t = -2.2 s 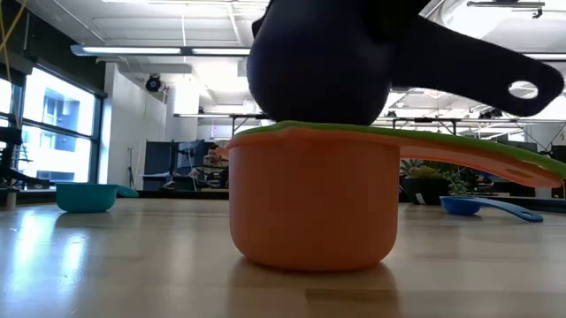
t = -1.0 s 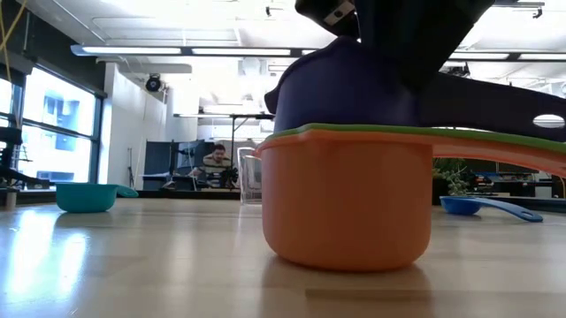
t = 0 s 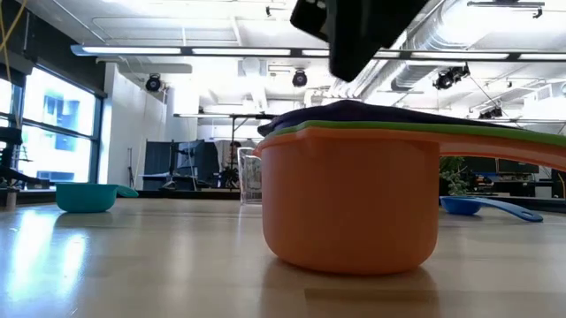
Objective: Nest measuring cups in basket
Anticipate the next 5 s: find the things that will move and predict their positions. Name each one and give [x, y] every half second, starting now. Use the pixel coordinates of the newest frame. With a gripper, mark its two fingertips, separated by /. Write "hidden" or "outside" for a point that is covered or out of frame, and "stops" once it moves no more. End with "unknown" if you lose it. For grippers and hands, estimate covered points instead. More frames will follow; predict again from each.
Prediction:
orange measuring cup: [362, 193] [362, 193] [362, 193] [361, 193] [359, 193] [355, 193] [350, 193] stops
robot's left gripper: outside outside outside outside outside outside outside outside outside [138, 21]/outside [184, 109]/[179, 97]
robot's right gripper: [372, 44]/[343, 75] [385, 44]/[376, 66] [463, 132]/[453, 136] [513, 172]/[497, 177] [547, 161]/[524, 171] [559, 146]/[534, 163] [552, 150]/[535, 164] outside outside/[555, 84] [506, 66]/[500, 90] [502, 110]/[500, 127]

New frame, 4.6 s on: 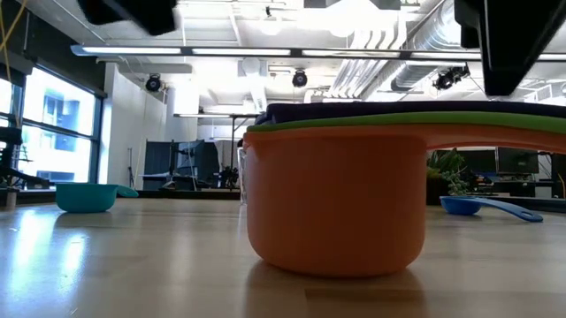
purple measuring cup: [364, 152] [364, 152] [364, 152] [364, 151] [364, 150] [363, 149] [361, 148] [360, 147] [358, 146] stops
robot's left gripper: [155, 24]/outside [208, 110]/[206, 97] [254, 161]/[255, 153] [255, 170]/[254, 164] [320, 137]/[326, 124] [312, 99]/[318, 77] [380, 92]/[396, 62] [325, 249]/[328, 256] [354, 233]/[362, 237] [245, 268]/[229, 281] [225, 269]/[206, 283]
robot's right gripper: [506, 75]/[499, 98] [500, 121]/[499, 136] [505, 140]/[503, 154] [508, 154]/[507, 168] [492, 142]/[497, 161] [489, 136]/[501, 158] [496, 139]/[508, 161] [469, 110]/[485, 139] [486, 127]/[503, 150] [482, 161]/[503, 181] [476, 166]/[498, 186]

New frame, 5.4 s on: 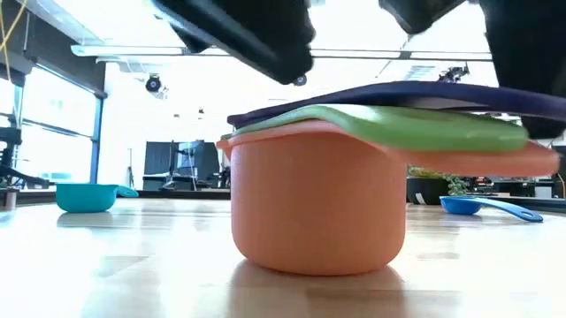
purple measuring cup: [355, 145] [348, 149] [348, 149] [348, 150] [347, 158] stops
robot's left gripper: [283, 83]/[278, 65] [224, 122]/[205, 110] [290, 114]/[284, 101] [339, 129]/[342, 118] [354, 141]/[358, 133] [298, 49]/[297, 32] outside outside outside outside outside
robot's right gripper: [525, 131]/[541, 150] [481, 133]/[508, 155] [493, 159]/[528, 183] [482, 159]/[517, 182] [490, 162]/[524, 184] [472, 91]/[499, 114] [398, 12]/[413, 37] [354, 35]/[364, 54] [365, 14]/[369, 30] outside/[385, 3] outside/[385, 8]

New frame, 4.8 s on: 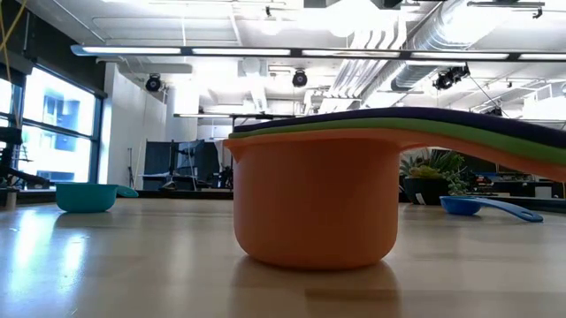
yellow measuring cup: hidden hidden hidden hidden hidden hidden hidden [35, 35] [101, 26] [211, 10] [261, 18]
robot's left gripper: outside outside outside outside outside outside outside outside [184, 21]/[184, 21] outside [291, 51]/[291, 51]
robot's right gripper: outside/[386, 6] outside/[383, 10] [369, 0]/[379, 13] [369, 1]/[379, 13] outside/[380, 13] outside/[379, 13] outside/[379, 13] outside outside outside/[384, 3] outside/[381, 7]

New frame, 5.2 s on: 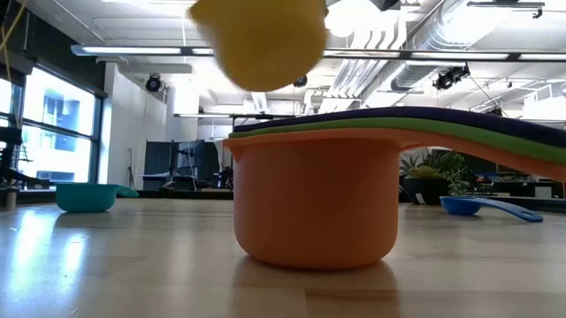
orange measuring cup: [333, 193] [333, 193] [333, 193] [319, 193] [302, 193] [296, 193] stops
green measuring cup: [342, 170] [342, 170] [342, 170] [329, 171] [311, 172] [305, 172] [299, 172] stops
purple measuring cup: [347, 158] [347, 158] [347, 158] [333, 159] [316, 161] [310, 162] [304, 161] stops
yellow measuring cup: [264, 28] [287, 37] [295, 57] [300, 72] [299, 84] [299, 87] [299, 88] [302, 100] [308, 117] [307, 139] [307, 139]
robot's left gripper: [308, 58]/[308, 58] [331, 63]/[331, 63] [335, 83]/[335, 83] [334, 120]/[334, 120] [322, 136]/[320, 136] [320, 138]/[318, 137] [302, 145]/[299, 144] [310, 145]/[309, 144] [314, 148]/[298, 139] [307, 140]/[291, 128] [300, 101]/[287, 83]
robot's right gripper: outside/[380, 11] [360, 9]/[374, 20] [359, 12]/[373, 23] [360, 12]/[374, 23] stops

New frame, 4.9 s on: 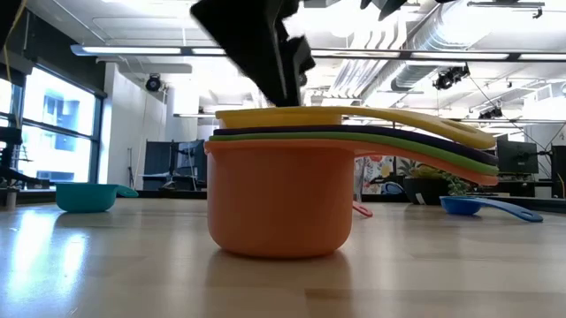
yellow measuring cup: [307, 139] [307, 139] [307, 140] [305, 146] [303, 154] stops
robot's left gripper: [294, 117]/[279, 102] [278, 93]/[258, 66] [291, 116]/[274, 94] [291, 149]/[277, 133] [275, 106]/[262, 85] [216, 101]/[202, 90] [147, 94]/[135, 84] [97, 102]/[90, 91] [101, 106]/[109, 97] [97, 117]/[111, 110] [61, 170]/[81, 167]
robot's right gripper: [363, 10]/[377, 21] [364, 9]/[378, 21] [364, 9]/[378, 21] [364, 9]/[377, 21] [364, 9]/[377, 21] [367, 10]/[379, 21] [365, 20]/[378, 31] [362, 31]/[374, 40] [360, 42]/[368, 51] [359, 55]/[363, 63] [361, 61]/[364, 68]

